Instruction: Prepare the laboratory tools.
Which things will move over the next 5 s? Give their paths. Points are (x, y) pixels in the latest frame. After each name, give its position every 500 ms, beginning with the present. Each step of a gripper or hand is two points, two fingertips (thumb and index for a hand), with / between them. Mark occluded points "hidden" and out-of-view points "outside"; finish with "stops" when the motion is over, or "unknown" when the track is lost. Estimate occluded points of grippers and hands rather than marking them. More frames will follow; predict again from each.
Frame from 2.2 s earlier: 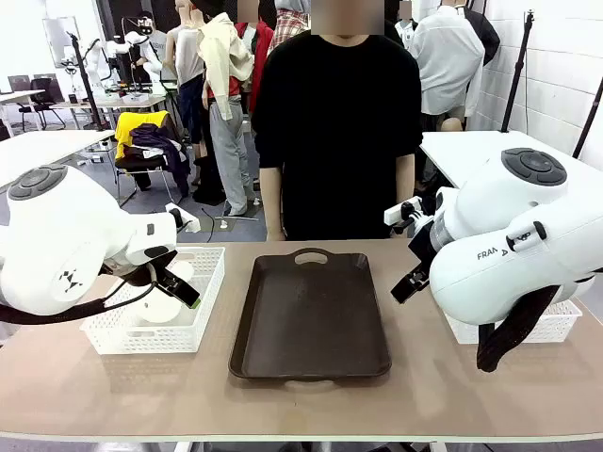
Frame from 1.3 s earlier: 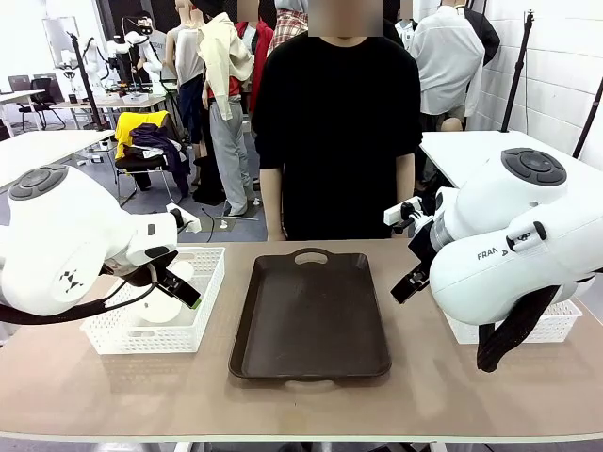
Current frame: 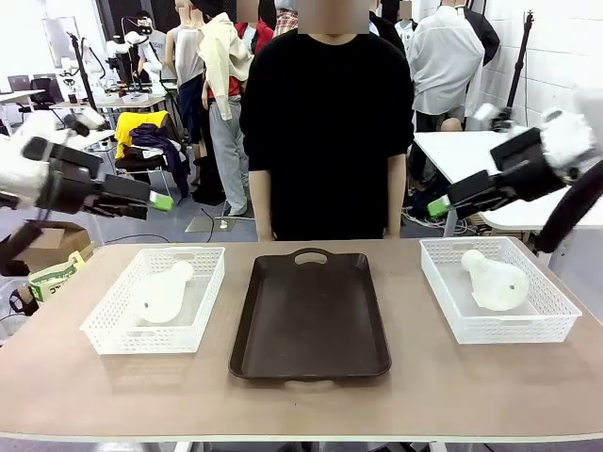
hand on the left: (274, 260)/(268, 274) (273, 261)/(267, 275) (282, 261)/(275, 275) (287, 260)/(281, 274) (290, 260)/(285, 274) (292, 260)/(286, 274) (293, 261)/(287, 275) (293, 262)/(287, 276) (290, 262)/(285, 276) stops
hand on the right: (383, 254)/(388, 268) (383, 253)/(388, 267) (391, 253)/(396, 267) (411, 234)/(417, 243) (436, 214)/(451, 216) (442, 212)/(465, 222) (437, 214)/(464, 237) (434, 208)/(460, 234) (432, 208)/(457, 235) stops
robot's left gripper: (172, 207)/(148, 214) (127, 188)/(126, 214) (120, 187)/(122, 219) (128, 200)/(129, 235) (124, 210)/(129, 249) (125, 209)/(131, 248) (128, 214)/(132, 253) (125, 212)/(127, 251) stops
robot's right gripper: (458, 216)/(431, 211) (486, 222)/(474, 191) (481, 236)/(469, 204) (477, 235)/(468, 202) (476, 237)/(468, 203) (477, 237)/(469, 203) (477, 237)/(469, 203) (477, 237)/(469, 203) (477, 237)/(469, 203) (477, 237)/(469, 203) (521, 208)/(495, 191)

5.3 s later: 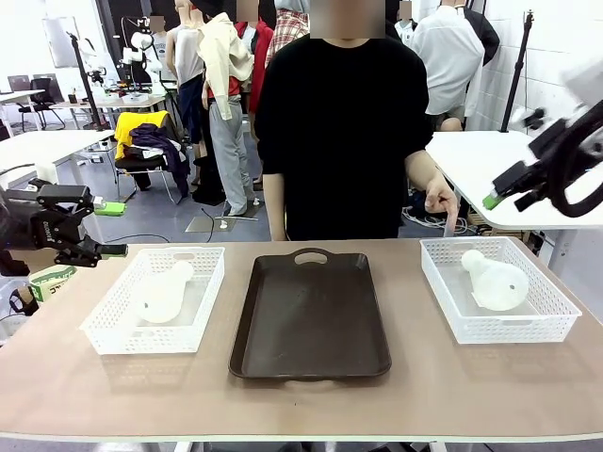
hand on the right: (428, 207)/(451, 235) (427, 207)/(450, 235) (427, 206)/(449, 235) (426, 205)/(448, 234) (412, 232)/(425, 251) (403, 248)/(410, 263) (399, 257)/(403, 271) stops
robot's right gripper: (517, 212)/(484, 209) (521, 217)/(485, 217) (521, 216)/(485, 218) (510, 230)/(475, 240) (495, 245)/(462, 253) (496, 258)/(461, 264) (498, 262)/(461, 267) (493, 263)/(461, 267) (484, 266)/(466, 268) stops

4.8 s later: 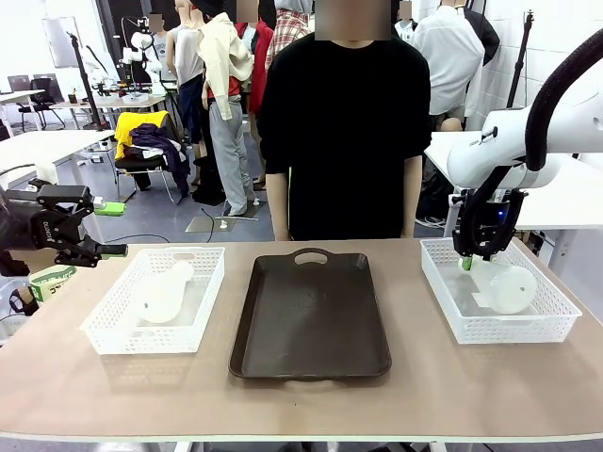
translucent white conical flask: (502, 284) (502, 284) (502, 284) (502, 284) (502, 284) (502, 284) (502, 283) (511, 267) (533, 230) (540, 222) (540, 223)
hand on the left: (290, 262)/(285, 276) (289, 262)/(284, 276) (288, 263)/(283, 277) (287, 263)/(281, 277) (291, 257)/(285, 272) (299, 248)/(293, 264) (306, 243)/(301, 259) (314, 235)/(310, 250) (330, 219)/(330, 231) (324, 218)/(313, 236) (325, 221)/(310, 238)
robot's right gripper: (485, 268)/(467, 270) (485, 267)/(467, 270) (485, 268)/(467, 271) (485, 268)/(466, 271) (485, 267)/(467, 269) (485, 267)/(466, 269) (485, 267)/(466, 269) (489, 246)/(470, 248) (513, 207)/(492, 209) (523, 197)/(501, 200) (521, 200)/(499, 203)

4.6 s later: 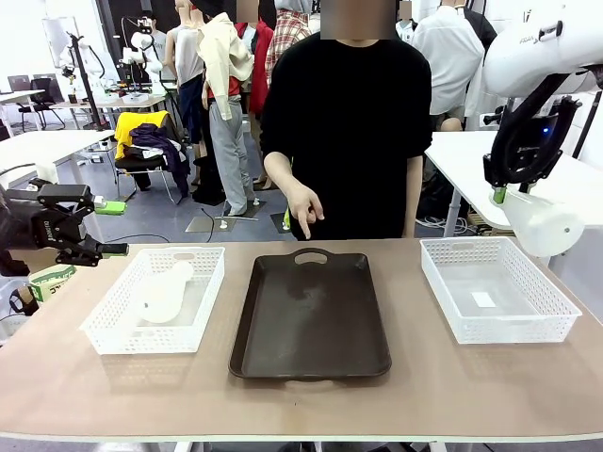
translucent white conical flask: (541, 222) (540, 223) (529, 219) (472, 203) (389, 223) (357, 254) (343, 279) stops
hand on the left: (322, 218)/(308, 238) (325, 221)/(311, 238) (324, 218)/(312, 236) (320, 215)/(307, 233) (311, 216)/(296, 235) (280, 216)/(257, 213) (252, 213)/(223, 186) (260, 198)/(237, 161) (255, 202)/(236, 168) (250, 205)/(233, 169) (246, 220)/(244, 179)
robot's right gripper: (522, 199)/(500, 202) (521, 200)/(499, 203) (515, 198)/(494, 201) (458, 180)/(437, 182) (369, 198)/(350, 201) (333, 234)/(315, 238) (326, 260)/(308, 265) stops

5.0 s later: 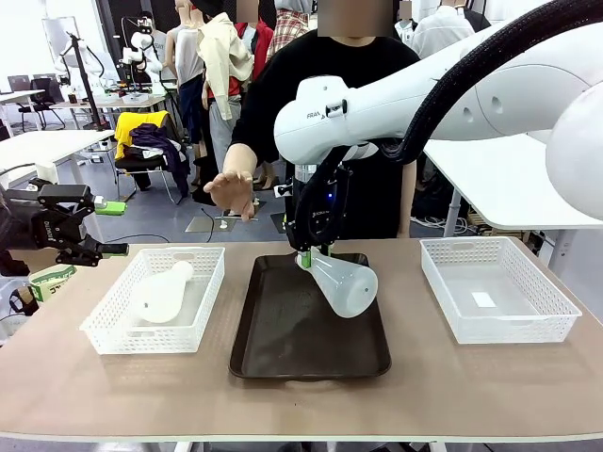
translucent white conical flask: (341, 283) (341, 283) (341, 284) (341, 284) (341, 284) (336, 279) (318, 246) (301, 234) stops
hand on the left: (246, 220)/(244, 179) (255, 227)/(249, 221) (265, 228)/(257, 243) (277, 222)/(270, 236) (288, 216)/(282, 230) (285, 234)/(276, 239) (284, 237)/(275, 245) (274, 240)/(266, 249) (263, 254)/(256, 265) (260, 261)/(254, 273) (262, 263)/(256, 277)
hand on the right: (395, 256)/(399, 270) (398, 256)/(403, 270) (400, 256)/(405, 270) (399, 257)/(404, 271) (398, 257)/(402, 271) (395, 255)/(399, 269) (388, 252)/(393, 266) (380, 250)/(384, 265) (372, 253)/(376, 267) stops
robot's right gripper: (325, 261)/(308, 266) (325, 261)/(308, 266) (325, 261)/(308, 266) (325, 261)/(308, 266) (325, 261)/(308, 266) (318, 253)/(301, 259) (302, 217)/(288, 224) (285, 204)/(276, 214) (296, 205)/(288, 215) (290, 204)/(282, 213) (296, 199)/(289, 208)

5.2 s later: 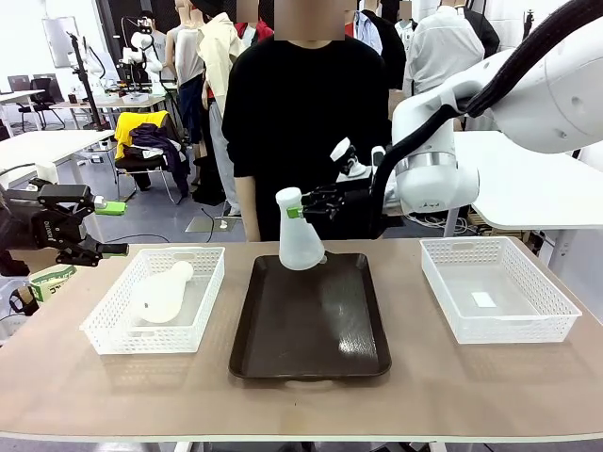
translucent white conical flask: (299, 234) (294, 250) (293, 256) (294, 259) stops
hand on the left: (263, 265)/(256, 278) (261, 265)/(255, 278) (261, 264)/(254, 278) (261, 264)/(254, 277) (261, 264)/(254, 277) (261, 264)/(254, 277) (260, 264)/(253, 277) (259, 264)/(253, 277) (258, 265)/(252, 278) (258, 263)/(252, 276) (270, 253)/(264, 268)
robot's right gripper: (295, 203)/(288, 213) (288, 222)/(282, 232) (288, 231)/(282, 240) (289, 230)/(283, 238) (296, 228)/(285, 243) (309, 230)/(298, 247) (309, 230)/(299, 248) (309, 231)/(299, 248) (327, 223)/(316, 239) (380, 221)/(368, 235) (427, 211)/(411, 222)

